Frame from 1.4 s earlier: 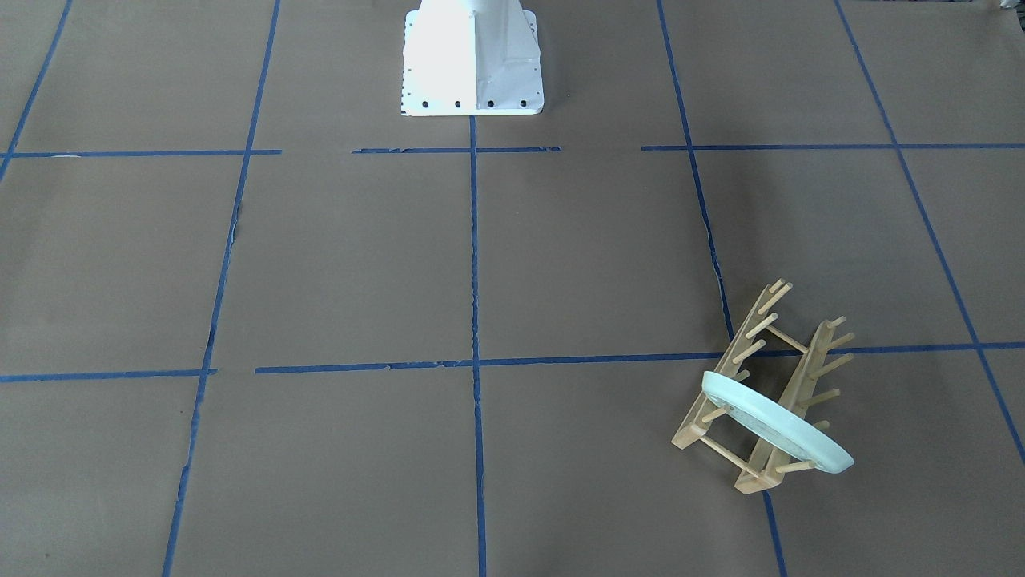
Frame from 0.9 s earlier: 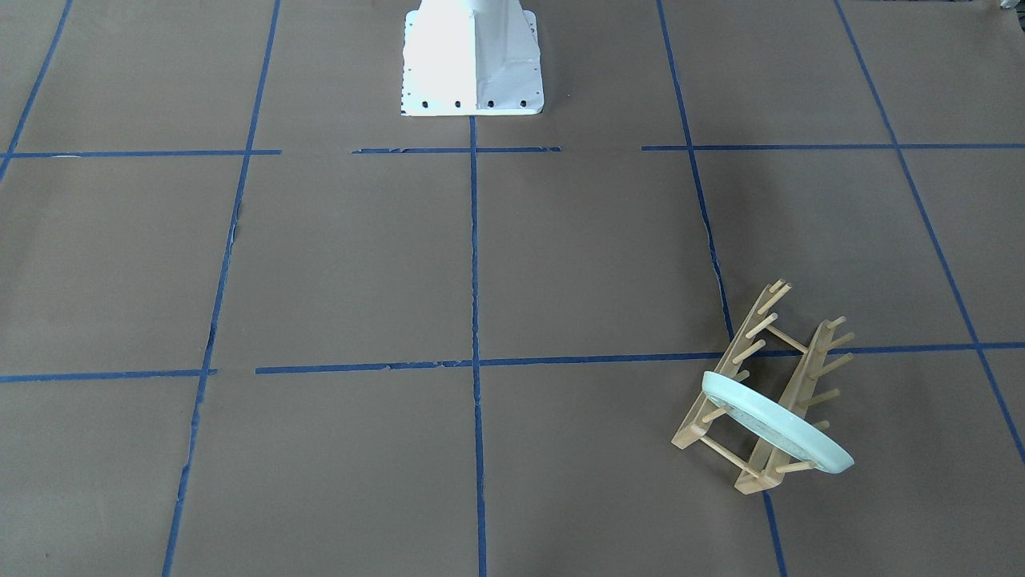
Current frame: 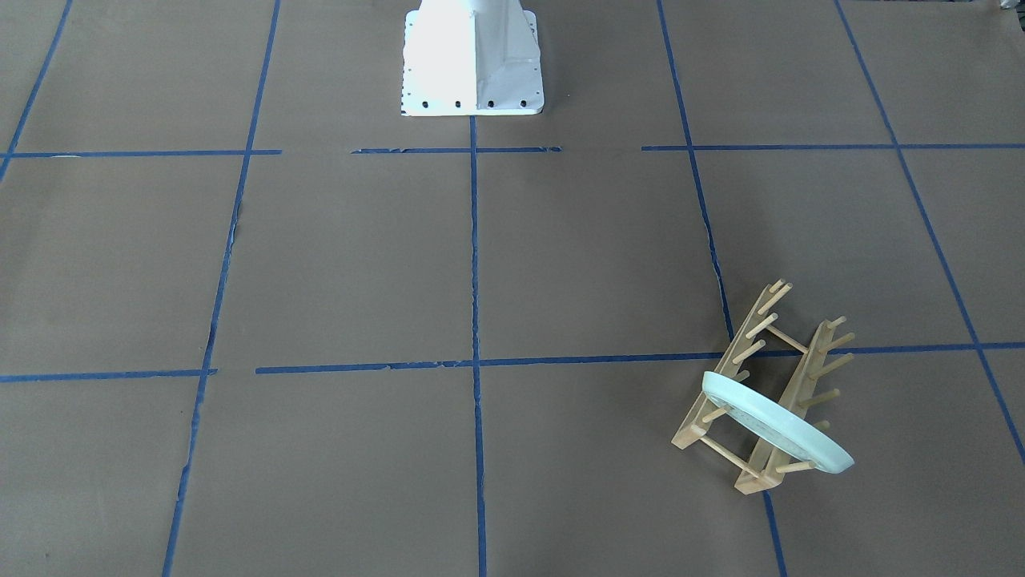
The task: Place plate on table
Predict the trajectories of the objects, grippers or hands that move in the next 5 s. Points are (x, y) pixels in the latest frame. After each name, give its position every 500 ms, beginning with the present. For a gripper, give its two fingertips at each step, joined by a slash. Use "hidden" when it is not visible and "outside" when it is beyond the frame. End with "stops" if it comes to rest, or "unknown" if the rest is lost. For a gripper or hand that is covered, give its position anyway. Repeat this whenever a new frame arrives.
pale green plate: (777, 423) (777, 423) (777, 423) (777, 423) (777, 423) (777, 423) (777, 423) (777, 423) (783, 421) (793, 418) (803, 414)
robot's left gripper: outside outside/(995, 317) (932, 349)/(928, 353) (823, 357)/(828, 364) (781, 379)/(779, 389) (772, 395)/(771, 401) (770, 399)/(769, 404) (769, 404)/(767, 409) (769, 408)/(768, 411) (782, 410)/(782, 410) (804, 405)/(804, 405)

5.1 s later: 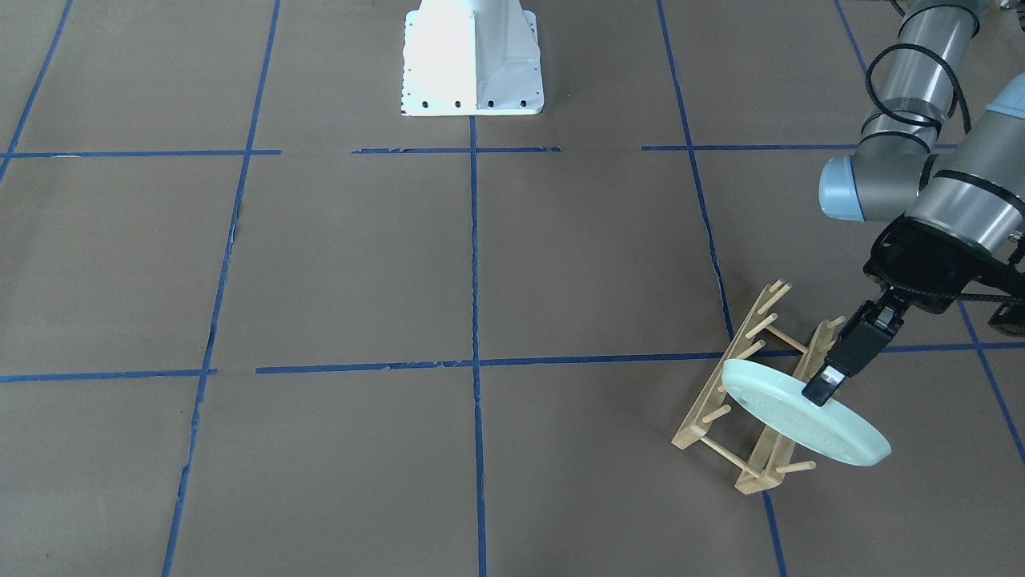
pale green plate: (806, 414) (816, 364) (827, 314) (823, 265) (729, 221) (652, 217) (624, 214) (610, 213) (603, 216) (596, 220) (593, 221)
robot's left gripper: (812, 401)/(812, 401) (880, 381)/(880, 381) (879, 320)/(879, 319) (814, 223)/(813, 222) (694, 188)/(692, 187) (592, 198)/(590, 198) (557, 201)/(556, 201) (559, 201)/(557, 201) (564, 199)/(545, 200) (570, 185)/(517, 184) (618, 188)/(551, 182)

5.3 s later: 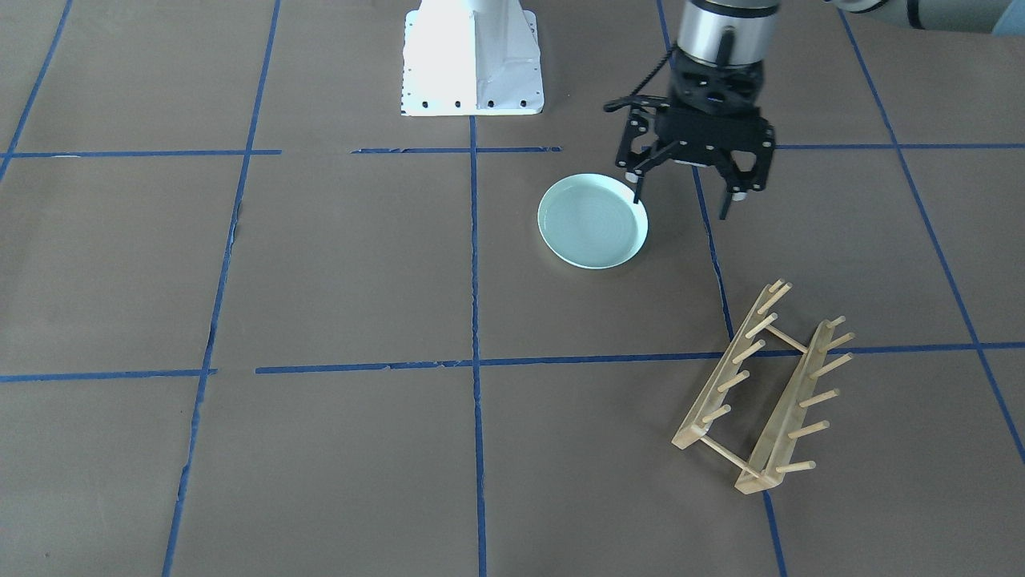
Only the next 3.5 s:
robot's left gripper: (716, 214)/(639, 200) (1008, 249)/(916, 230) outside outside stops

